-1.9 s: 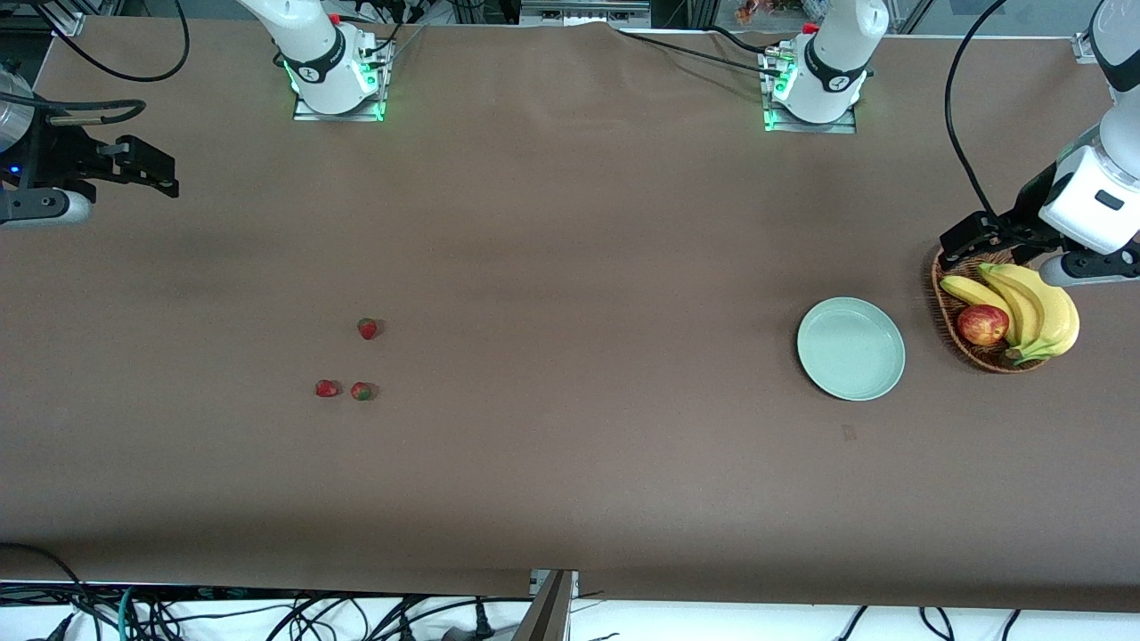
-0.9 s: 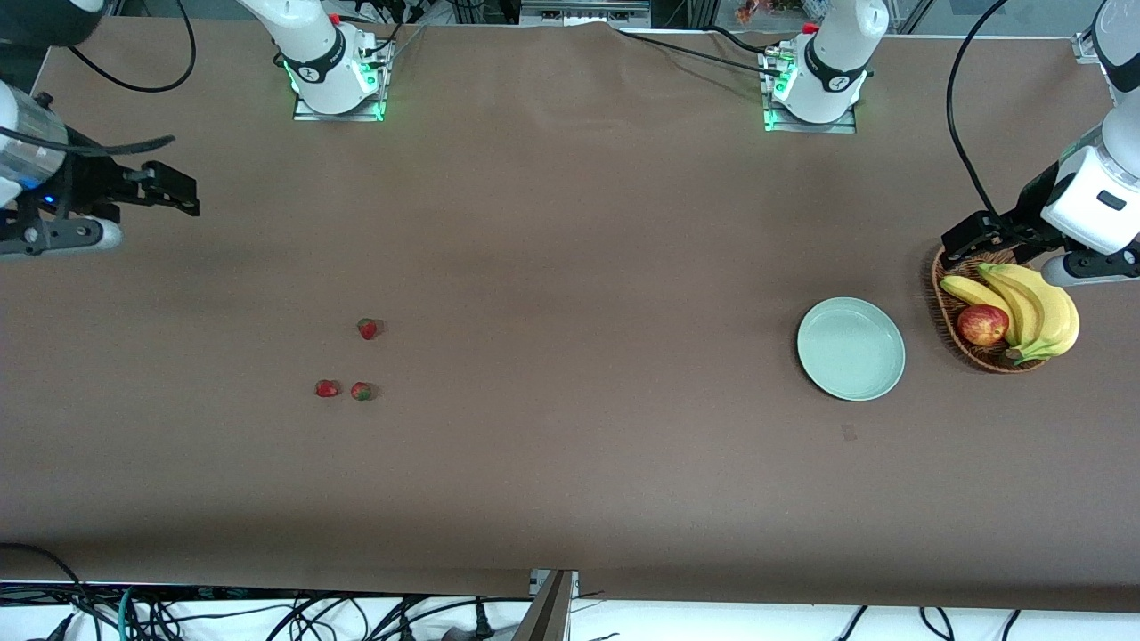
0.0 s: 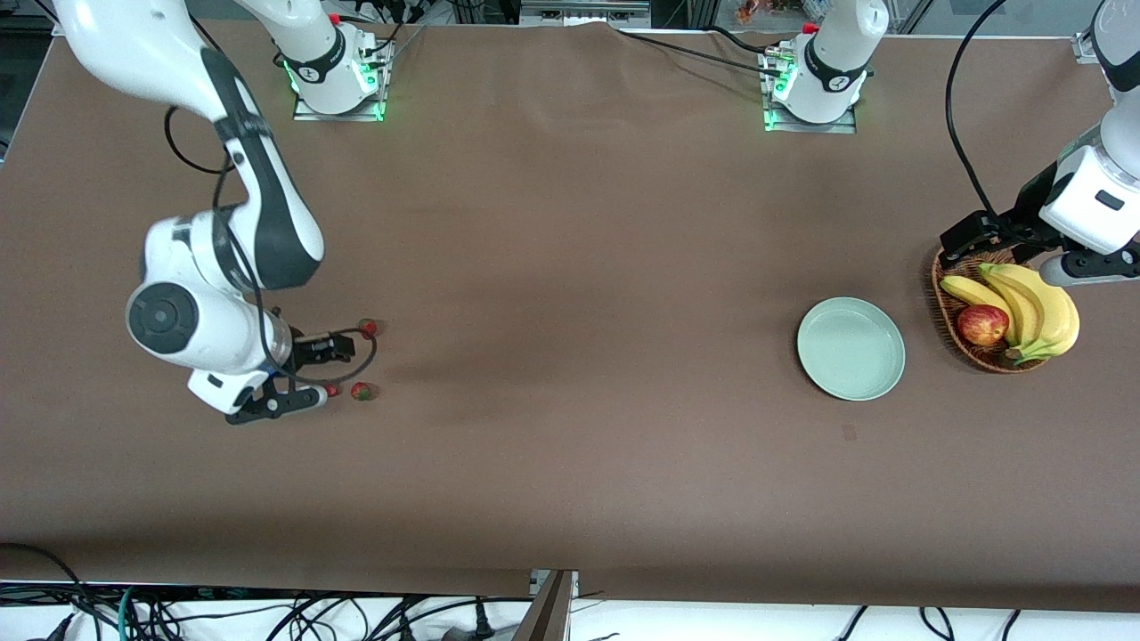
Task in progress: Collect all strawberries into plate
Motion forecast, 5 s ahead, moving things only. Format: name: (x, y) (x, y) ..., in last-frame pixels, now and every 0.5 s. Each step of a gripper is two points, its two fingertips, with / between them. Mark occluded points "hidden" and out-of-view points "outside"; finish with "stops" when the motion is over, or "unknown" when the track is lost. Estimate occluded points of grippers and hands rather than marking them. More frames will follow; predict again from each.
red strawberry: (362, 390) hidden hidden hidden hidden hidden hidden (673, 320) hidden hidden (663, 285)
robot's left gripper: (942, 264)/(1010, 258) (938, 263)/(1006, 258) (938, 263)/(1006, 258) (938, 263)/(1006, 258) (938, 263)/(1006, 258) (938, 263)/(1005, 258) (937, 263)/(1005, 258) (936, 262)/(1003, 257) (927, 262)/(993, 257) (817, 289)/(874, 281) (697, 287)/(746, 278)
robot's right gripper: (290, 370)/(343, 358) (322, 404)/(370, 392) (335, 403)/(382, 391) (342, 395)/(383, 385) (364, 392)/(379, 388) (466, 373)/(483, 371) (616, 322)/(631, 321) (656, 322)/(672, 322) (627, 339)/(671, 340) (504, 369)/(556, 374) (407, 371)/(460, 370)

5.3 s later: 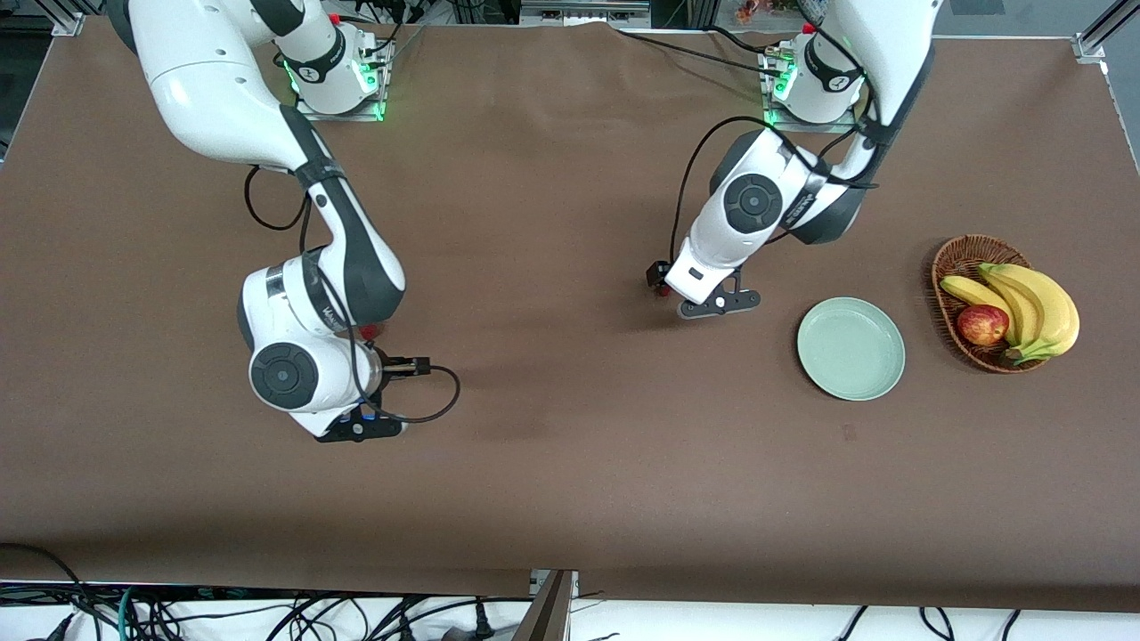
red strawberry: (663, 285) hidden hidden hidden hidden hidden hidden hidden hidden hidden (860, 349)
red strawberry: (367, 328) (367, 328) hidden hidden hidden hidden hidden hidden hidden (666, 331) (663, 331)
robot's left gripper: (660, 285)/(706, 278) (646, 287)/(689, 283) (649, 287)/(685, 285) (659, 290)/(674, 289) (717, 288)/(734, 288) (856, 337)/(874, 341) (851, 348)/(867, 353) (851, 350)/(890, 362) (862, 346)/(914, 359) (822, 338)/(872, 349) (720, 347)/(767, 349)
robot's right gripper: (365, 372)/(416, 368) (337, 369)/(387, 362) (341, 346)/(388, 339) (340, 339)/(386, 333) (357, 334)/(374, 332) (374, 339)/(390, 338) (491, 347)/(507, 347) (601, 344)/(617, 344) (646, 327)/(661, 326) (615, 341)/(655, 342) (514, 366)/(564, 369)

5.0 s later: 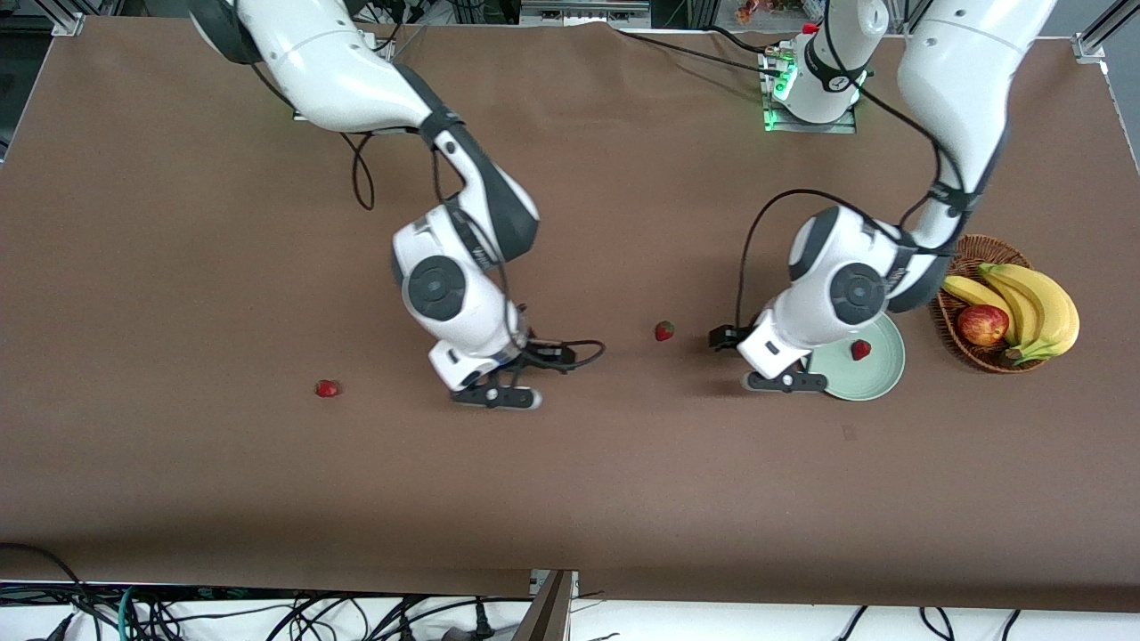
red strawberry: (663, 331) hidden hidden hidden hidden hidden hidden hidden (856, 312) (854, 312) hidden
red strawberry: (326, 388) hidden hidden hidden hidden hidden hidden hidden (643, 327) (671, 316) (681, 316)
robot's left gripper: (718, 347)/(765, 349) (661, 346)/(705, 336) (650, 345)/(691, 332) (650, 343)/(683, 332) (656, 338)/(670, 333) (715, 346)/(731, 342) (783, 344)/(799, 345) (840, 338)/(857, 341) (826, 333)/(871, 342) (818, 333)/(864, 343) (773, 336)/(820, 339)
robot's right gripper: (512, 366)/(562, 369) (392, 374)/(442, 369) (307, 394)/(356, 385) (301, 398)/(348, 388) (310, 393)/(342, 386) (321, 392)/(339, 388) (423, 375)/(442, 374) (558, 350)/(576, 352) (641, 324)/(658, 326) (632, 324)/(668, 329) (540, 353)/(590, 360)

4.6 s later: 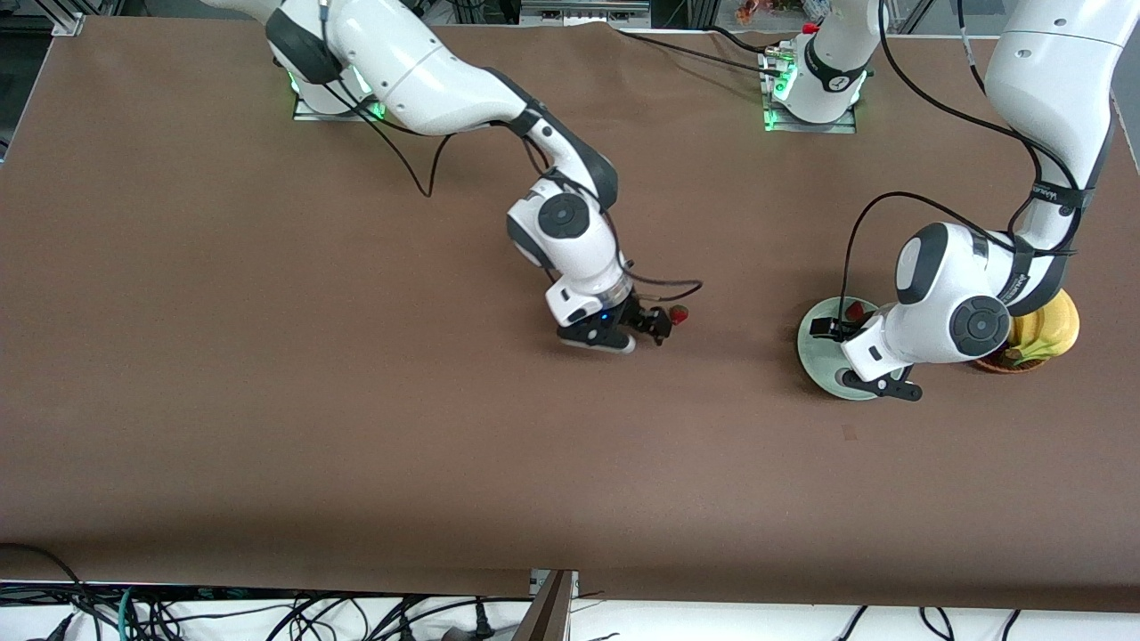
red strawberry: (679, 313) (682, 317) hidden hidden hidden hidden hidden hidden (832, 363) stops
robot's left gripper: (817, 333)/(863, 344) (746, 338)/(794, 336) (671, 334)/(715, 321) (667, 334)/(708, 321) (672, 328)/(692, 322) (729, 335)/(746, 332) (817, 353)/(833, 358) (810, 355)/(845, 368) (859, 337)/(918, 353) (934, 275)/(1009, 288) (956, 248)/(1035, 256)
robot's right gripper: (614, 335)/(658, 342) (509, 356)/(561, 360) (369, 359)/(425, 349) (215, 321)/(278, 311) (141, 224)/(215, 216) (105, 181)/(180, 176) (104, 180)/(179, 173) (100, 181)/(176, 174) (97, 181)/(174, 175) (98, 183)/(174, 177) (103, 194)/(181, 186)

